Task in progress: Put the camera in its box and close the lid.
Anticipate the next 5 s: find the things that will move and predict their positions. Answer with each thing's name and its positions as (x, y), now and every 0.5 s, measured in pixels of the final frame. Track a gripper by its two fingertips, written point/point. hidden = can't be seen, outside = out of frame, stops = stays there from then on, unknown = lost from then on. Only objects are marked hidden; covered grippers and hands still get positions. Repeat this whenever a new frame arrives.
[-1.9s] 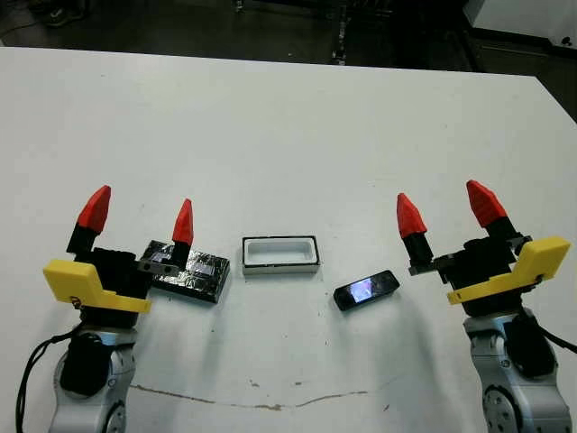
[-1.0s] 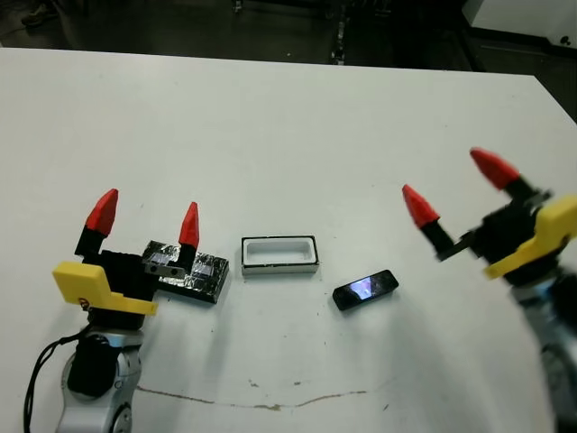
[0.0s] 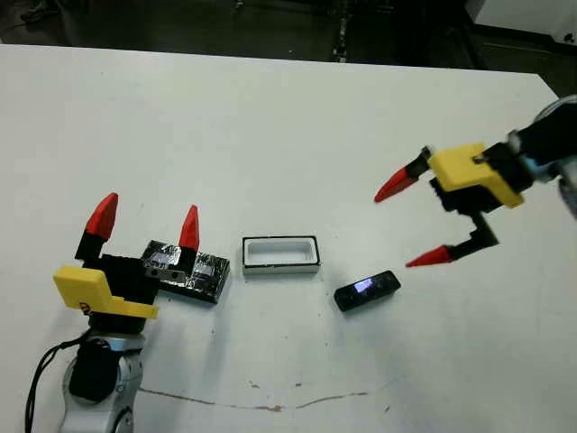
small black camera: (366, 290) (366, 290) (366, 290) (366, 290) (366, 290) (366, 290) (366, 290) (366, 290) (371, 290) (386, 246) (337, 213)
right gripper: (406, 265)/(375, 200) (394, 280)/(363, 218) (382, 295)/(352, 235) (371, 304)/(344, 244) (362, 308)/(338, 248) (360, 315)/(339, 257) (358, 319)/(341, 266) (352, 312)/(343, 272) (358, 304)/(354, 281) (372, 259)/(373, 237) (321, 223)/(327, 201)

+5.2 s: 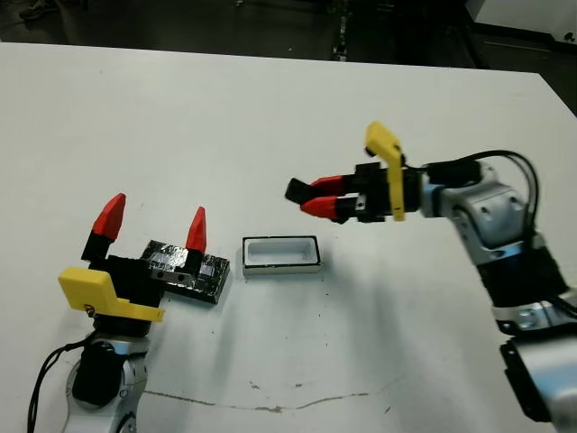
small black camera: (317, 199) (300, 211) (284, 223) (278, 231) (279, 237) (281, 244) (283, 246) (284, 248) stops
right gripper: (300, 208)/(308, 186) (284, 221)/(291, 198) (269, 233)/(274, 211) (264, 242)/(268, 220) (266, 249)/(269, 226) (268, 256)/(271, 233) (271, 259)/(273, 235) (278, 262)/(279, 237) (287, 272)/(284, 239) (294, 279)/(289, 231) (304, 254)/(308, 202)

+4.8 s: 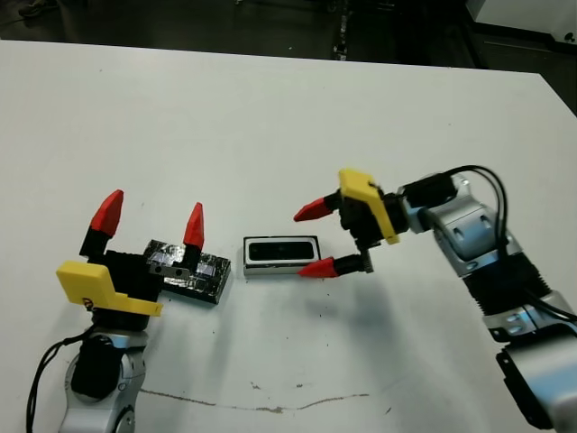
left gripper: (121, 190)/(199, 203) (123, 190)/(202, 202) (108, 179)/(190, 197) (112, 138)/(179, 190) (152, 143)/(173, 216) (203, 195)/(179, 266) (209, 237)/(180, 301) (211, 234)/(186, 296) (209, 235)/(187, 296) (206, 238)/(184, 297) (205, 241)/(186, 299)
right gripper: (298, 272)/(294, 219) (314, 227)/(329, 176) (370, 216)/(397, 186) (425, 227)/(441, 218) (439, 230)/(445, 227) stops

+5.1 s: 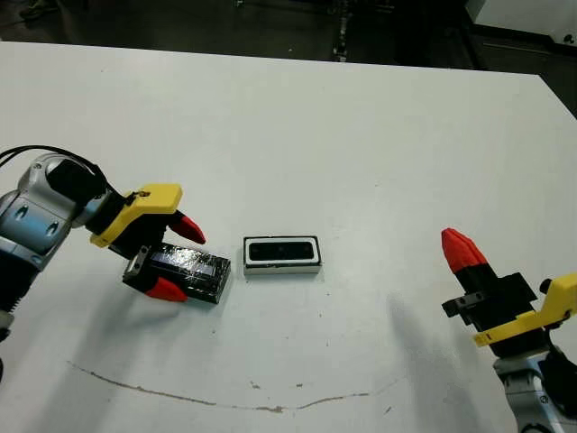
glossy black box lid: (181, 272) (181, 272) (182, 269) (186, 256) (190, 233) (204, 224) (224, 235) (241, 243) (252, 243) (263, 244) (272, 246)
left gripper: (205, 242)/(187, 300) (206, 245)/(188, 301) (206, 246)/(190, 296) (204, 237)/(197, 278) (203, 212)/(208, 250) (213, 202)/(222, 239) (232, 214)/(242, 247) (249, 221)/(258, 256) (260, 222)/(270, 257) (271, 222)/(281, 258) (280, 224)/(289, 261)

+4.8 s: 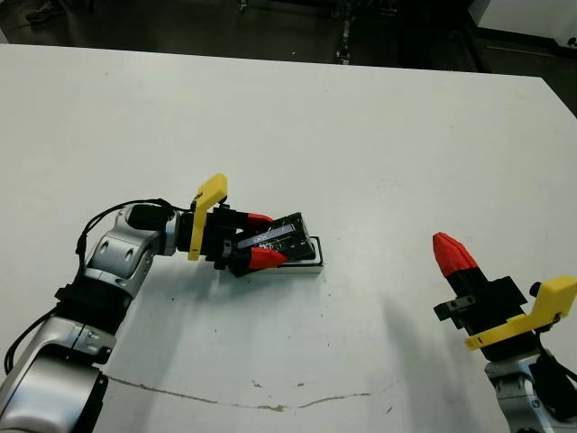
glossy black box lid: (270, 244) (275, 247) (281, 250) (287, 253) (284, 253) stops
left gripper: (278, 223)/(288, 259) (284, 226)/(292, 263) (290, 230)/(297, 267) (296, 234)/(302, 272) (274, 236)/(281, 279) (253, 238)/(260, 287) (232, 240)/(239, 294) (170, 228)/(190, 278) (162, 173)/(206, 196) (252, 170)/(279, 183) (279, 189)/(283, 191)

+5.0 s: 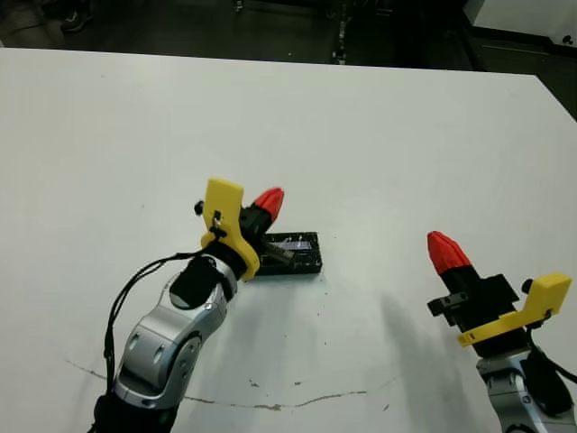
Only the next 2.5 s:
left gripper: (279, 189)/(283, 191) (277, 216)/(281, 219) (277, 221)/(281, 224) (246, 184)/(251, 187) (138, 156)/(145, 158) (126, 197)/(133, 198)
right gripper: (428, 235)/(435, 231) (429, 235)/(435, 231) (428, 235)/(435, 232) (427, 235)/(435, 233) (437, 212)/(444, 209) (443, 186)/(450, 184)

